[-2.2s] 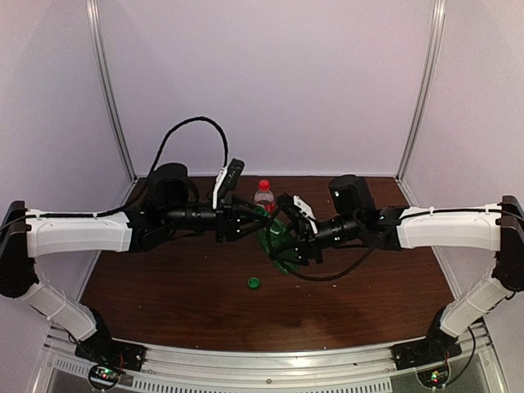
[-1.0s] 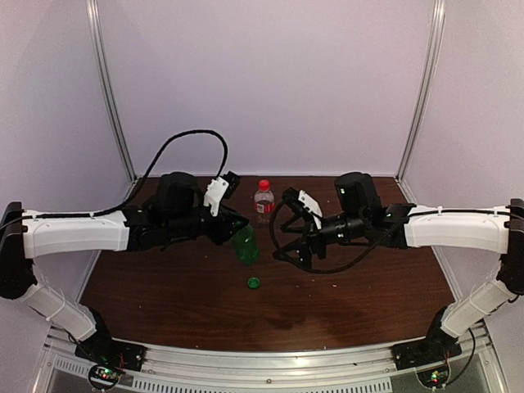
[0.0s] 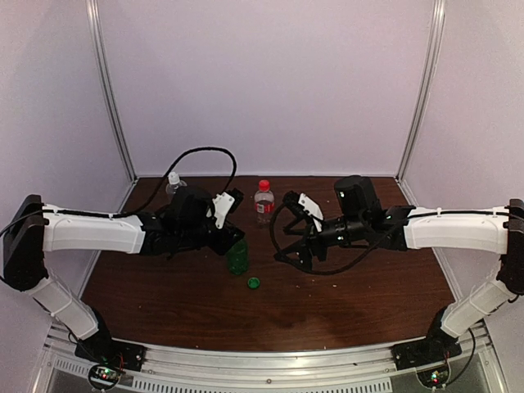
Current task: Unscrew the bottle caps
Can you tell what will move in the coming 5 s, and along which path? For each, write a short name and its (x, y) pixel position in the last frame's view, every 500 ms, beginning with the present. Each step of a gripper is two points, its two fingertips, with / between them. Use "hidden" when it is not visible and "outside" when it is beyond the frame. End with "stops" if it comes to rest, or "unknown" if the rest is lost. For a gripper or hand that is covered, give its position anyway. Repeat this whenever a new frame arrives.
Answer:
clear plastic bottle: (179, 201) (179, 201) hidden (179, 201) (179, 201) (180, 201) (182, 196) (188, 169) (226, 170) (260, 198) (274, 207)
white bottle cap: (174, 178) (174, 178) hidden (174, 178) (174, 178) hidden hidden (173, 147) (198, 140) (234, 160) (248, 167)
robot's left gripper: (235, 229)/(242, 234) (228, 224)/(245, 236) (198, 188)/(226, 200) (163, 163)/(192, 168) (163, 171)/(187, 174) (169, 179)/(184, 181) (176, 179)/(185, 180) (172, 140)/(181, 141) (209, 141)/(213, 145) (247, 161)/(248, 167) (261, 170)/(261, 176)
robot's right gripper: (276, 257)/(285, 231) (276, 258)/(285, 232) (276, 257)/(286, 232) (278, 258)/(287, 232) (280, 258)/(289, 232) (280, 260)/(290, 234) (280, 257)/(290, 231) (276, 243)/(291, 219) (274, 208)/(289, 183) (273, 220)/(282, 194) (269, 224)/(276, 202)

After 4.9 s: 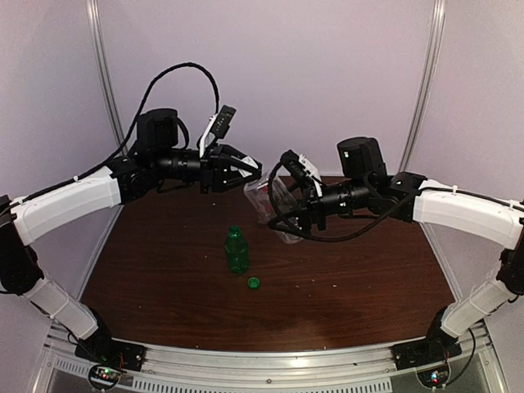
clear plastic bottle: (273, 206) (276, 210) (277, 226) (278, 224) (280, 219) (284, 215) (287, 213) (282, 222) (281, 227) (281, 215) (284, 211)
white bottle cap: (248, 166) (250, 172) (251, 190) (254, 187) (257, 183) (262, 180) (265, 178) (259, 185) (256, 192) (258, 178) (261, 175)
robot's left gripper: (261, 169)/(260, 175) (263, 174)/(263, 180) (264, 169)/(261, 181) (262, 171)/(258, 180) (261, 171)/(259, 176) (266, 169)/(271, 170) (264, 170)/(273, 172) (267, 170)/(263, 188) (265, 179)/(261, 189) (265, 168)/(266, 173) (266, 164)/(272, 163)
robot's right gripper: (270, 224)/(276, 201) (270, 225)/(273, 210) (273, 242)/(272, 227) (274, 240)/(272, 225) (274, 234)/(274, 220) (279, 224)/(288, 209) (280, 226)/(288, 211) (277, 239)/(276, 224) (277, 244)/(273, 230) (276, 227)/(279, 214) (279, 218)/(289, 205)

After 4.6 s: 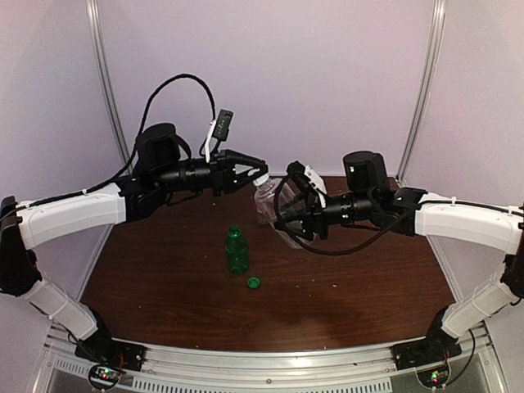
clear plastic bottle: (281, 213) (284, 211) (287, 209) (281, 221) (279, 225) (282, 215) (291, 204) (289, 206) (283, 219) (282, 224) (285, 214)
white bottle cap: (259, 176) (262, 174) (264, 173) (258, 182) (256, 185) (261, 176) (269, 168) (268, 170) (259, 181) (259, 185) (263, 175)
robot's left gripper: (265, 166)/(267, 170) (266, 164)/(272, 163) (262, 162)/(266, 167) (263, 163)/(255, 176) (264, 175)/(257, 183) (266, 169)/(263, 175) (271, 161)/(276, 161) (271, 164)/(280, 167) (272, 168)/(267, 181) (268, 178)/(263, 186) (270, 163)/(272, 166)
robot's right gripper: (276, 224)/(281, 210) (280, 218)/(289, 205) (278, 222)/(285, 207) (277, 237)/(274, 222) (276, 240)/(272, 226) (275, 231)/(275, 218) (282, 214)/(290, 202) (280, 217)/(288, 205) (276, 235)/(276, 221) (280, 241)/(275, 228) (277, 220)/(281, 208)

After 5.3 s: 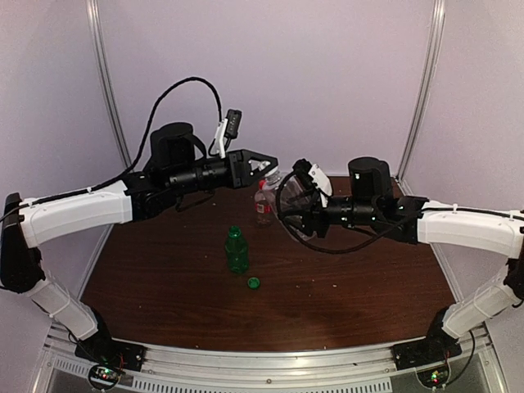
clear plastic bottle: (289, 205) (293, 204) (288, 212) (285, 220) (285, 221) (290, 206) (298, 207) (297, 206) (292, 213) (287, 220) (286, 220)
white bottle cap: (268, 168) (272, 164) (266, 173) (263, 181) (263, 182) (269, 169) (277, 171) (276, 169) (271, 173) (266, 179) (266, 177)
robot's left gripper: (269, 162)/(275, 162) (275, 159)/(282, 160) (269, 163)/(267, 172) (268, 169)/(260, 183) (266, 173)/(262, 180) (268, 158)/(273, 159) (275, 162)/(280, 161) (280, 163)/(287, 163) (275, 160)/(273, 167) (272, 161)/(257, 177) (274, 171)/(264, 181)
robot's right gripper: (280, 215)/(289, 202) (282, 211)/(290, 199) (279, 228)/(282, 214) (279, 238)/(276, 224) (279, 238)/(276, 225) (283, 214)/(290, 202) (290, 216)/(299, 204) (287, 216)/(295, 203) (283, 225)/(287, 212) (282, 237)/(279, 225) (282, 237)/(278, 225)

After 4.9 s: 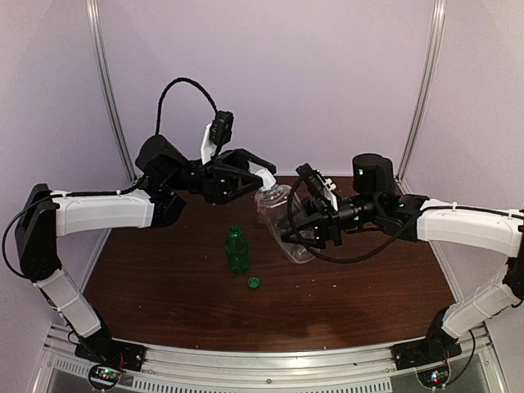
clear plastic bottle: (285, 222) (291, 210) (297, 200) (307, 192) (327, 178) (345, 172) (352, 172) (353, 175) (356, 176) (357, 177) (349, 188)
white bottle cap: (264, 179) (271, 168) (277, 159) (269, 163) (274, 191) (290, 240) (301, 272) (303, 276) (302, 279) (300, 282) (300, 282)
robot's left gripper: (274, 169)/(262, 181) (274, 173)/(268, 180) (279, 153)/(285, 154) (270, 156)/(278, 156) (270, 179)/(278, 184) (298, 246)/(303, 255) (304, 271)/(307, 279) (305, 272)/(309, 281) (305, 273)/(309, 283) (302, 275)/(307, 288) (307, 242)/(315, 262)
robot's right gripper: (282, 237)/(278, 226) (282, 235)/(279, 223) (289, 208)/(298, 196) (298, 199)/(311, 188) (316, 186)/(329, 178) (335, 180)/(349, 175) (341, 178)/(355, 175) (343, 182)/(356, 178) (346, 183)/(359, 179) (346, 183)/(359, 179) (342, 196)/(354, 191)

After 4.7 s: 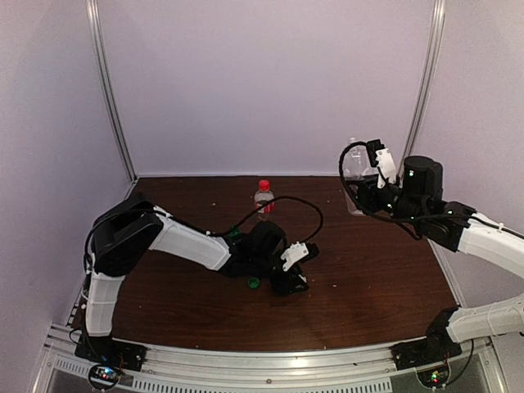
clear plastic bottle: (357, 177) (345, 194) (330, 212) (323, 221) (319, 223) (304, 228) (284, 237) (281, 242) (279, 246) stops
robot's left gripper: (301, 272)/(307, 288) (309, 223)/(317, 242) (305, 185)/(315, 199) (312, 181)/(318, 189) (314, 189)/(316, 192) (297, 195)/(302, 200) (283, 211)/(289, 217) (283, 221)/(289, 228) (279, 216)/(293, 235) (257, 174)/(277, 189) (258, 168)/(278, 181)
robot's right gripper: (346, 184)/(359, 180) (339, 202)/(350, 196) (320, 225)/(326, 214) (314, 236)/(317, 224) (313, 237)/(317, 223) (312, 237)/(324, 216) (316, 211)/(339, 197) (316, 211)/(340, 200) stops

